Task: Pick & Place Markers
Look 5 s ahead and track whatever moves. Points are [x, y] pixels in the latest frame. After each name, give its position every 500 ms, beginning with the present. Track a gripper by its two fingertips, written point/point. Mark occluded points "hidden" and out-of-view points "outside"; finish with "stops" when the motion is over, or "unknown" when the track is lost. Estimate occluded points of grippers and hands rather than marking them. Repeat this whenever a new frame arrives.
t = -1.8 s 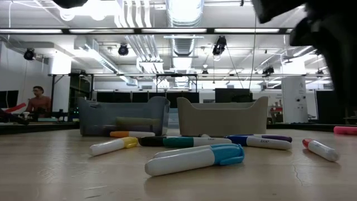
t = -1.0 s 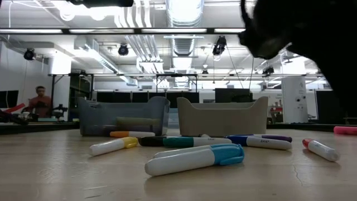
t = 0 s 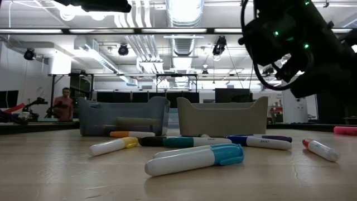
pink highlighter: [349, 131] [349, 131] [349, 131] [344, 121] [339, 108] [334, 96] [249, 83] [165, 70] [128, 78] [121, 98] [115, 118]
robot's left gripper: [121, 5]/[119, 1] [121, 5]/[119, 1] [121, 5]/[119, 1] [121, 5]/[118, 2] [122, 4]/[119, 2] [123, 4]/[120, 5] [128, 7]/[126, 11] outside outside outside outside
robot's right gripper: outside [330, 120]/[338, 115] [340, 125]/[347, 121] [342, 134]/[349, 131] [330, 133]/[334, 133] [311, 104]/[315, 106] [220, 45]/[221, 49] [154, 28]/[156, 31] [117, 74]/[122, 77] [153, 57]/[157, 66] [151, 65]/[151, 74]

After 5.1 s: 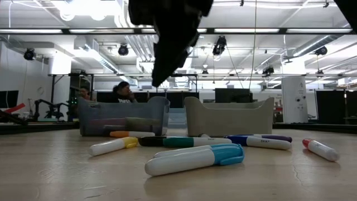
black-capped marker: [168, 141] [168, 141] [167, 137] [165, 126] [167, 104] [172, 87] [171, 95] hidden hidden hidden hidden
robot's left gripper: outside outside outside outside outside outside outside outside [95, 15]/[95, 15] [55, 5]/[55, 5] [71, 2]/[71, 2]
robot's right gripper: [156, 75]/[155, 83] [162, 120]/[162, 122] [169, 139]/[169, 140] [170, 146]/[170, 145] [167, 100]/[166, 99] [177, 86]/[177, 86] [177, 97]/[177, 97] [183, 104]/[186, 103] [204, 97]/[206, 96] [196, 69]/[197, 68] [193, 55]/[193, 56]

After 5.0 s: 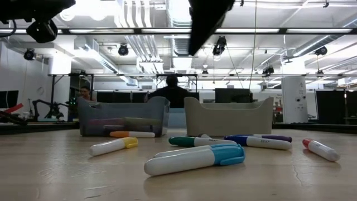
green-capped marker: [202, 143] [202, 143] [202, 143] [202, 143] [198, 143] [196, 142] [195, 142] [187, 134] [174, 113] [165, 88] [177, 92]
robot's left gripper: [71, 2]/[71, 2] [71, 3]/[71, 3] [71, 3]/[71, 3] [71, 3]/[71, 3] [71, 39]/[71, 39] [66, 64]/[66, 64] [64, 64]/[64, 64] [50, 60]/[50, 60] [51, 60]/[51, 60] [69, 61]/[69, 61] [72, 63]/[72, 63]
robot's right gripper: [193, 55]/[193, 56] [170, 79]/[175, 85] [181, 121]/[185, 122] [199, 146]/[202, 146] [194, 153]/[195, 153] [193, 154]/[194, 153] [191, 153]/[192, 152] [189, 151]/[190, 150] [165, 105]/[166, 105] [164, 87]/[165, 87] [181, 92]/[182, 91]

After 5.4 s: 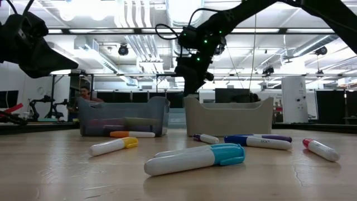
light-blue-capped marker: [196, 152] [196, 152] [196, 152] [196, 152] [196, 152] [196, 152] [193, 152] [180, 151] hidden hidden hidden
light-blue-capped marker: [195, 160] [195, 160] [195, 160] [195, 160] [195, 160] [198, 160] [212, 160] [215, 164] stops
robot's left gripper: [72, 64]/[72, 64] [72, 65]/[72, 65] [59, 63]/[59, 63] [40, 57]/[40, 57] [40, 56]/[40, 56] [40, 57]/[40, 57] [40, 58]/[40, 58] [40, 58]/[40, 58] [57, 62]/[57, 62] [62, 63]/[62, 63] [62, 63]/[62, 63]
robot's right gripper: [184, 95]/[187, 95] [180, 94]/[185, 94] [170, 91]/[172, 92] [157, 69]/[156, 73] [174, 94]/[169, 97] [206, 123]/[197, 125] [218, 161]/[209, 158] [188, 150]/[187, 149] [148, 97]/[148, 97] [138, 83]/[139, 83] [103, 60]/[101, 64]

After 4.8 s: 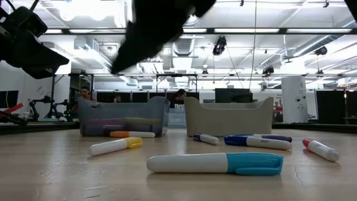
yellow-capped marker: [116, 146] [126, 145] [137, 145] [153, 140] [156, 93] [169, 89] hidden hidden hidden hidden hidden
robot's left gripper: [62, 63]/[62, 63] [62, 63]/[62, 63] [62, 63]/[62, 63] [62, 63]/[62, 63] [62, 63]/[62, 63] [62, 63]/[62, 63] [62, 63]/[62, 63] [62, 63]/[62, 63] [60, 59]/[60, 59] [41, 52]/[41, 52] [41, 52]/[41, 52]
robot's right gripper: [117, 69]/[115, 73] [112, 92]/[108, 92] [118, 161]/[113, 155] [130, 153]/[130, 153] [140, 85]/[140, 85] [158, 89]/[158, 89] [172, 102]/[172, 102] [177, 97]/[180, 96] [168, 72]/[169, 73] [144, 33]/[146, 42] [178, 53]/[179, 67]

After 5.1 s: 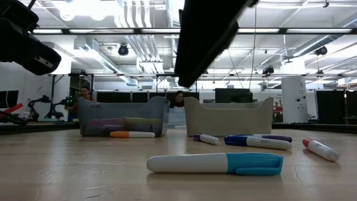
light-blue-capped marker: [215, 164] [215, 164] [227, 162] [183, 141] [150, 65] [155, 58] [165, 79] [176, 100] hidden hidden hidden
robot's left gripper: [41, 53]/[41, 53] [41, 54]/[41, 54] [41, 54]/[41, 54] [41, 54]/[41, 54] [41, 54]/[41, 54] [41, 54]/[41, 54] [42, 51]/[42, 51] [49, 49]/[49, 49] [51, 54]/[51, 54] stops
robot's right gripper: [185, 73]/[186, 84] [198, 143]/[197, 142] [224, 184]/[221, 178] [169, 144]/[170, 144] [141, 66]/[142, 67] [149, 56]/[149, 57] [173, 89]/[174, 89] [180, 105]/[181, 105] [178, 104]/[183, 105] [187, 92]/[192, 94] [175, 69]/[181, 73]

